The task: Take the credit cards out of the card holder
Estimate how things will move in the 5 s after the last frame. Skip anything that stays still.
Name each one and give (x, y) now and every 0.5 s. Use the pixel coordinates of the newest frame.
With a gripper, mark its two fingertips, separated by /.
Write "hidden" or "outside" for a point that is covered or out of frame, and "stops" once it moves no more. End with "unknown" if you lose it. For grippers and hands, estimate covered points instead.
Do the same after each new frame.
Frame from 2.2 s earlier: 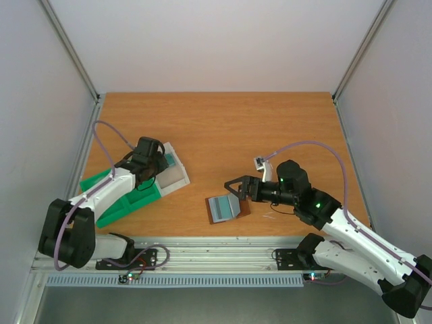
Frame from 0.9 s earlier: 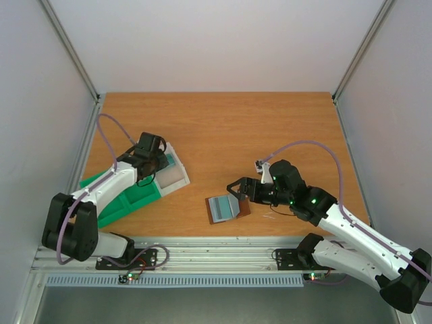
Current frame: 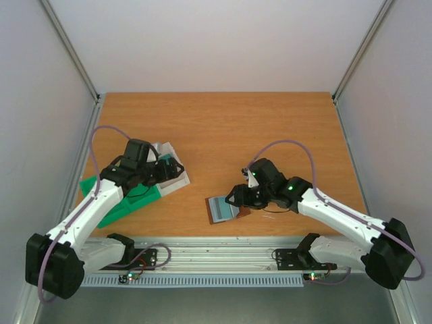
brown card holder: (227, 209) (227, 209) (227, 209) (223, 209) (217, 209) (214, 209) stops
teal credit card: (223, 208) (223, 208) (223, 208) (218, 208) (212, 208) stops
robot's left gripper: (166, 175)/(185, 170) (175, 185)/(192, 181) (177, 193)/(192, 188) (180, 197)/(194, 191) (187, 200)/(199, 193) (197, 200)/(210, 193) (199, 200)/(211, 193) stops
robot's right gripper: (225, 202)/(235, 198) (224, 204)/(230, 202) (225, 206)/(229, 203) (224, 206)/(225, 206) (215, 207)/(216, 207) stops

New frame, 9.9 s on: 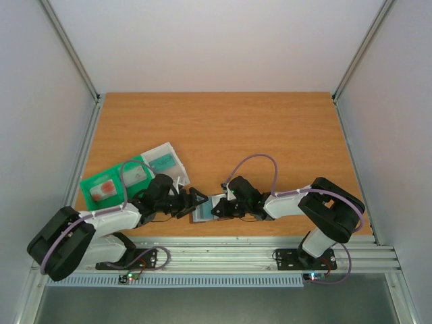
brown card holder: (211, 209) (213, 209) (216, 209) stops
teal credit card: (207, 209) (211, 209) (216, 209) (220, 209) (228, 207) stops
robot's left gripper: (196, 207)/(208, 200) (199, 207)/(210, 199) (205, 206)/(215, 198) (216, 205)/(226, 197) (224, 203)/(234, 196) (220, 203)/(226, 199) (216, 205)/(222, 202) (217, 205)/(223, 202) (217, 205)/(221, 202) stops
robot's right gripper: (212, 211)/(212, 211) (212, 211)/(212, 211) (216, 212)/(220, 210) (225, 210)/(229, 208) (235, 207)/(239, 205) (232, 203)/(237, 200) (229, 203)/(233, 201) (233, 209)/(236, 208) stops

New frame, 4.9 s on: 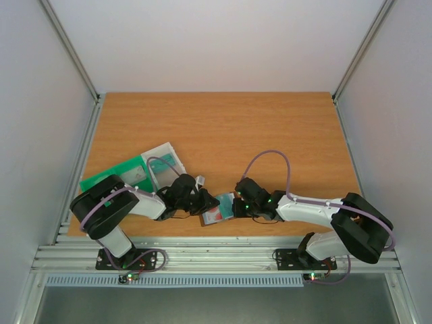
teal credit card: (225, 206) (224, 206) (221, 207) (215, 208) (209, 202) (208, 196) (213, 190) (213, 203) (212, 215) (211, 221) (210, 217)
robot's left gripper: (219, 204)/(220, 203) (219, 203)/(219, 203) (216, 204)/(216, 204) (209, 205)/(209, 205) (201, 198)/(201, 198) (202, 192)/(202, 192) (206, 187)/(206, 187) (203, 193)/(207, 191) (196, 207)/(199, 210) (198, 217)/(198, 217) (198, 215)/(198, 215)
robot's right gripper: (232, 208)/(234, 207) (232, 208)/(234, 207) (233, 208)/(235, 207) (234, 208)/(235, 207) (232, 208)/(235, 207) (217, 204)/(226, 200) (215, 201)/(218, 199) (219, 207)/(219, 207) (224, 224)/(224, 224) (225, 229)/(225, 229) (226, 228)/(226, 218)

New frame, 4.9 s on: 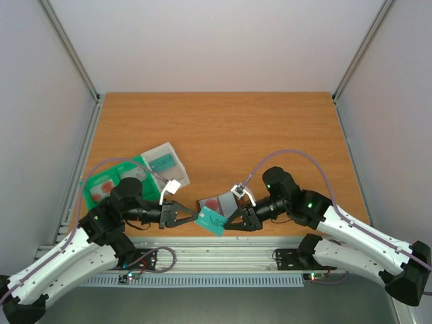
teal credit card: (211, 221) (207, 207) (184, 186) (166, 174) (163, 169) (164, 165) stops
robot's left gripper: (199, 216)/(199, 216) (195, 205)/(195, 205) (177, 187)/(177, 187) (161, 176)/(161, 176) (155, 165)/(155, 165) (159, 159)/(159, 159) (160, 160)/(160, 160) (159, 161)/(159, 161) stops
robot's right gripper: (225, 228)/(225, 224) (225, 225)/(230, 204) (227, 216)/(237, 197) (226, 218)/(237, 200) stops

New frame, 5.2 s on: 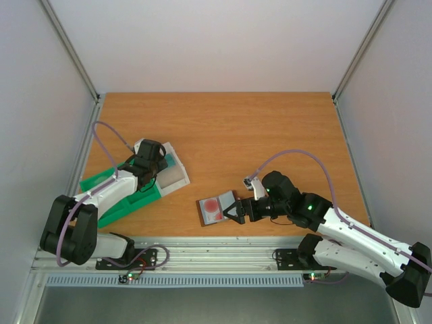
robot's left gripper: (156, 162)/(159, 160) (151, 163)/(164, 156) (154, 170)/(174, 162) (167, 188)/(182, 183) (178, 202)/(189, 199) (183, 203)/(190, 200) (190, 204)/(193, 202) (195, 208)/(197, 207) (200, 209)/(202, 209) (199, 210)/(201, 209) (203, 207)/(205, 206)
robot's right gripper: (225, 218)/(238, 203) (227, 216)/(240, 201) (224, 215)/(239, 203) (219, 211)/(225, 206) (218, 209)/(222, 206) (217, 209)/(220, 207) (213, 211)/(215, 210) (212, 211)/(215, 210) (214, 211)/(215, 210) (218, 211)/(219, 211) (218, 212)/(220, 211)

